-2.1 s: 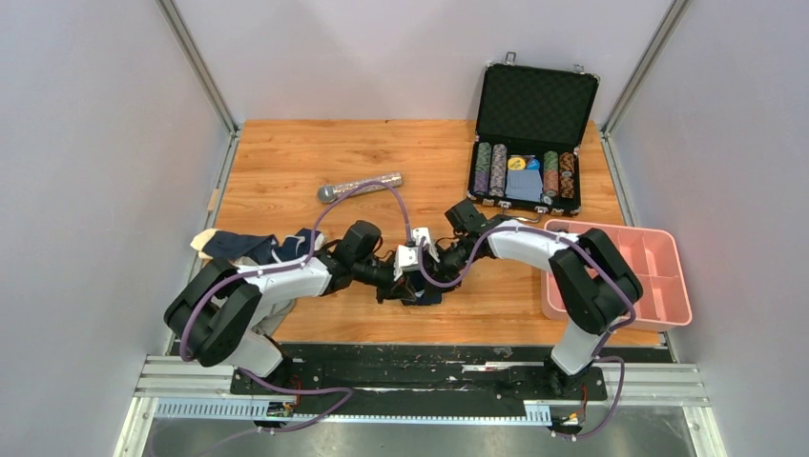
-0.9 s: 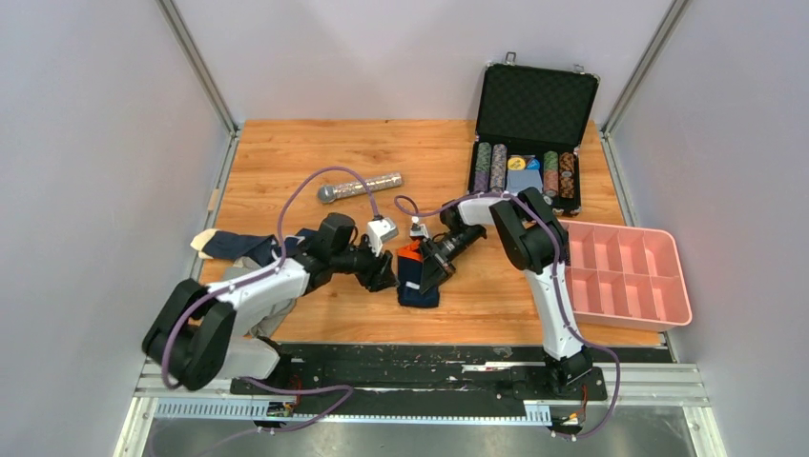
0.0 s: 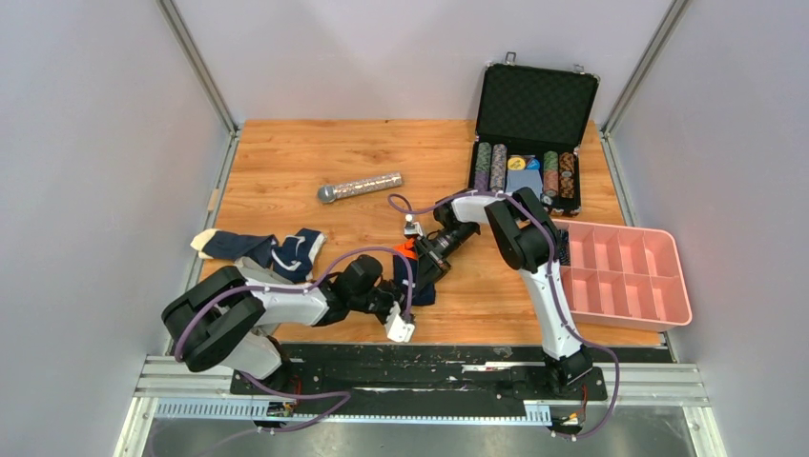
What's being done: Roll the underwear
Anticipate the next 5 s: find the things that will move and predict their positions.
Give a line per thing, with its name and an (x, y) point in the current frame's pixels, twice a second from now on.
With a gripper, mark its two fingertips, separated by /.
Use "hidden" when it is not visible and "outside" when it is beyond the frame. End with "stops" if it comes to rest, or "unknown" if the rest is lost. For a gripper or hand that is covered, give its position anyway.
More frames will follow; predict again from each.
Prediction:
navy underwear with orange waistband: (416, 275) (422, 269) (425, 266) (426, 266) (424, 266) (422, 266) (415, 266) (413, 268) (422, 268) (428, 266) (430, 265)
robot's left gripper: (413, 297)/(410, 304) (420, 297)/(420, 297) (425, 290)/(425, 290) (423, 292)/(423, 292) (421, 291)/(421, 291) (418, 290)/(418, 290) (411, 280)/(411, 280) (408, 276)/(408, 276) (397, 266)/(400, 265) (412, 249)/(413, 265) (423, 272)/(416, 289)
robot's right gripper: (417, 292)/(418, 292) (415, 277)/(425, 285) (484, 227)/(505, 196) (438, 302)/(435, 274) (431, 303)/(427, 277) (428, 294)/(427, 288) (423, 287)/(422, 282) (422, 285)/(422, 282) (427, 282)/(428, 282) (433, 275)/(434, 277) (434, 271)/(435, 273)

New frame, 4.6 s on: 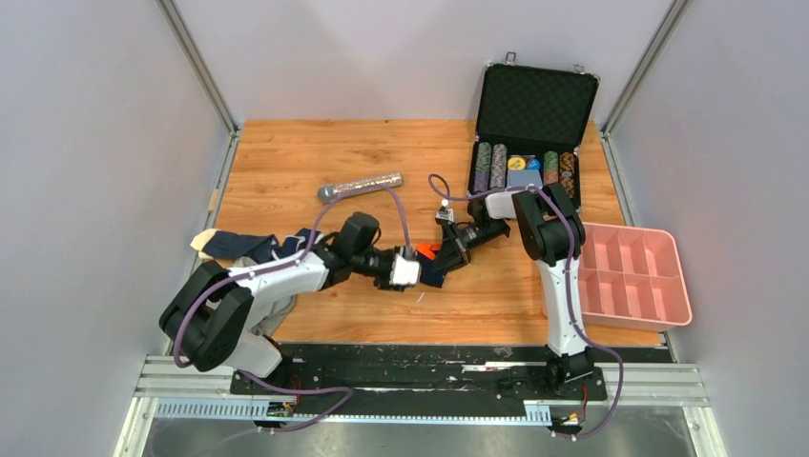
navy underwear with orange waistband: (430, 265) (430, 265) (431, 269) (433, 274) (435, 281) (440, 289) (446, 288) (446, 288) (441, 285) stops
robot's left gripper: (416, 266)/(413, 284) (423, 269)/(416, 285) (426, 265)/(421, 272) (425, 271)/(425, 271) (424, 292)/(424, 292) (438, 299)/(438, 299) (446, 295)/(446, 295) (446, 295)/(446, 295) (443, 292)/(443, 292) (404, 244)/(411, 247) (421, 275)/(421, 294)
robot's right gripper: (434, 271)/(435, 273) (434, 271)/(435, 273) (434, 269)/(435, 272) (457, 225)/(465, 236) (510, 187)/(537, 164) (487, 292)/(494, 253) (462, 318)/(460, 290) (454, 309)/(454, 284) (449, 296)/(449, 292) (438, 291)/(439, 286) (440, 287)/(442, 287)

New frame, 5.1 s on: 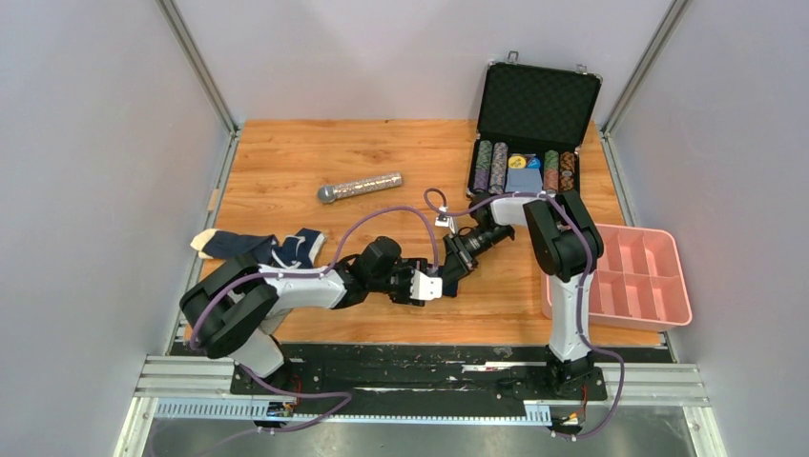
robot's left gripper: (425, 271)/(423, 292) (430, 266)/(427, 287) (443, 266)/(437, 290) (444, 265)/(437, 287) (447, 263)/(439, 283) (431, 261)/(424, 283) (433, 266)/(426, 281) (429, 267)/(421, 279) (431, 269)/(425, 280) (432, 277)/(428, 286) (433, 281)/(430, 290)
robot's right gripper: (441, 287)/(442, 287) (441, 286)/(443, 287) (441, 287)/(443, 289) (442, 284)/(444, 286) (444, 281)/(446, 283) (442, 281)/(444, 283) (442, 280)/(444, 283) (454, 252)/(465, 262) (526, 200)/(554, 180) (467, 298)/(468, 273) (445, 295)/(444, 271)

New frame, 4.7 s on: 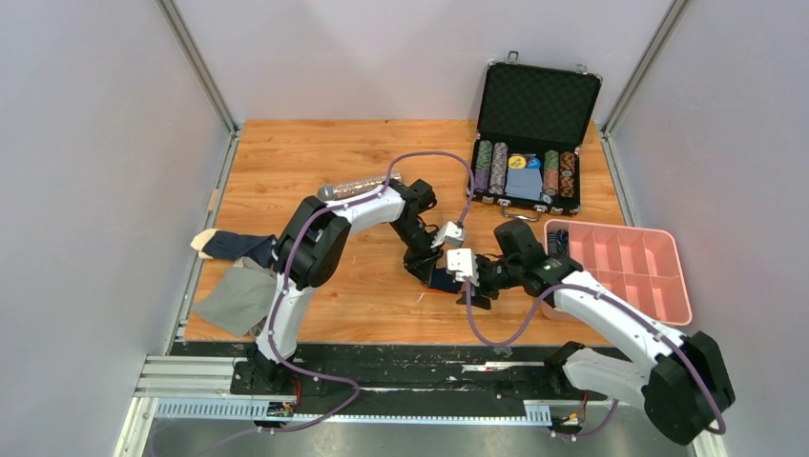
navy underwear with orange waistband: (442, 278) (440, 278) (437, 278) (432, 278) (443, 267) (506, 234) (575, 236) (580, 243) (583, 248) stops
robot's left gripper: (432, 279)/(429, 288) (433, 281)/(430, 289) (433, 281)/(431, 288) (428, 288)/(426, 294) (412, 254)/(422, 264) (393, 195)/(413, 203) (378, 209)/(402, 215) stops
robot's right gripper: (457, 302)/(455, 278) (442, 296)/(441, 270) (441, 298)/(440, 271) (436, 288)/(435, 280) (447, 283)/(447, 272) (513, 230)/(521, 226) (569, 241)/(579, 244) (574, 244)/(584, 248) (567, 248)/(582, 254) (566, 231)/(597, 245) (574, 228)/(599, 241)

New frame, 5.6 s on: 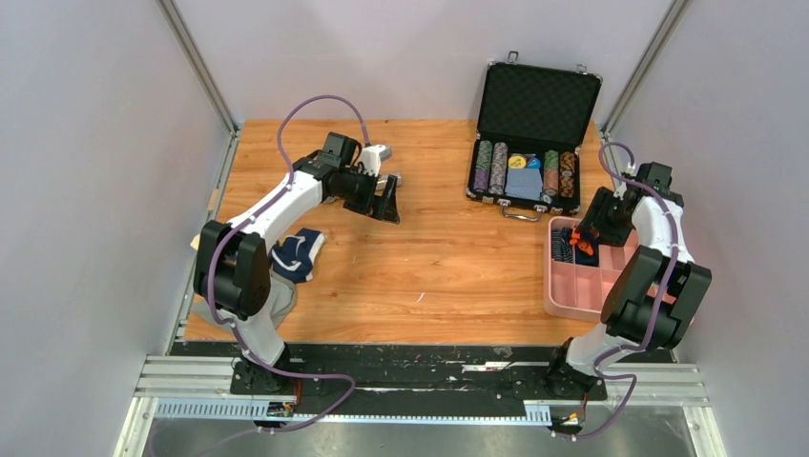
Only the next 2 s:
robot's left gripper: (375, 213)/(399, 220) (375, 213)/(399, 220) (376, 213)/(399, 220) (376, 212)/(399, 220) (362, 201)/(387, 213)
robot's right gripper: (578, 230)/(596, 240) (582, 246)/(589, 250) (575, 252)/(584, 257) (571, 259)/(584, 263) (580, 193)/(620, 203)

